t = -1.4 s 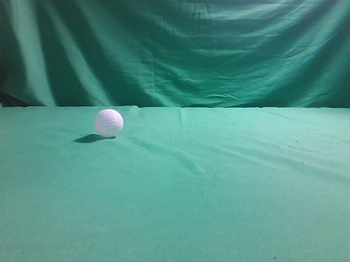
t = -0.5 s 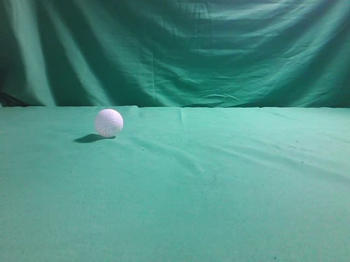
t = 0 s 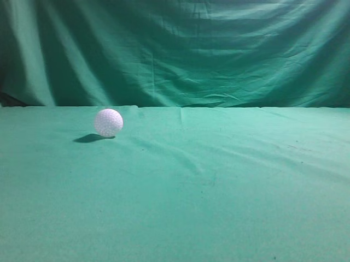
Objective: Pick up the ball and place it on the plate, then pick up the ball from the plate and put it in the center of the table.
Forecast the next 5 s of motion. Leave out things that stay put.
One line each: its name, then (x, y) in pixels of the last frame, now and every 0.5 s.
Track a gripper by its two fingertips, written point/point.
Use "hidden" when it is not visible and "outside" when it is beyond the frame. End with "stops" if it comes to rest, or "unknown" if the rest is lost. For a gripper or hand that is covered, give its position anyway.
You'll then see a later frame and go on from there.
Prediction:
white dimpled ball: (108, 123) (108, 123) (108, 123) (108, 123) (108, 123) (108, 123) (108, 122) (103, 112) (70, 65) hidden hidden
left gripper: outside outside outside outside (86, 74)/(100, 70) (87, 98)/(113, 96) (90, 125)/(125, 124) (91, 116)/(114, 117) (57, 68)/(81, 69) outside outside

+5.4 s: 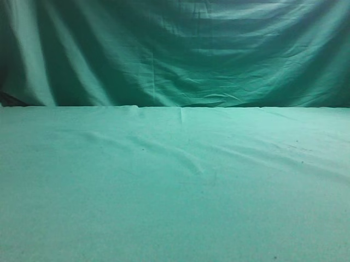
white dimpled ball: hidden hidden hidden hidden (124, 220) (183, 212) (197, 200) (154, 183) (139, 168) (142, 159) (138, 160)
right gripper: outside outside outside outside outside outside outside outside (160, 44)/(205, 57) (83, 137)/(168, 128) (85, 191)/(158, 173)

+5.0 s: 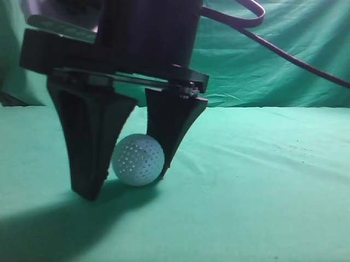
white dimpled ball: (138, 160) (121, 124) (106, 117) (91, 114) (86, 119) (80, 123) (75, 124) stops
right gripper: (85, 195)/(157, 176) (87, 147)/(137, 140) (80, 135)/(122, 131) (71, 128)/(107, 126) (65, 130)/(103, 127) (59, 79)/(110, 79) outside outside outside outside outside

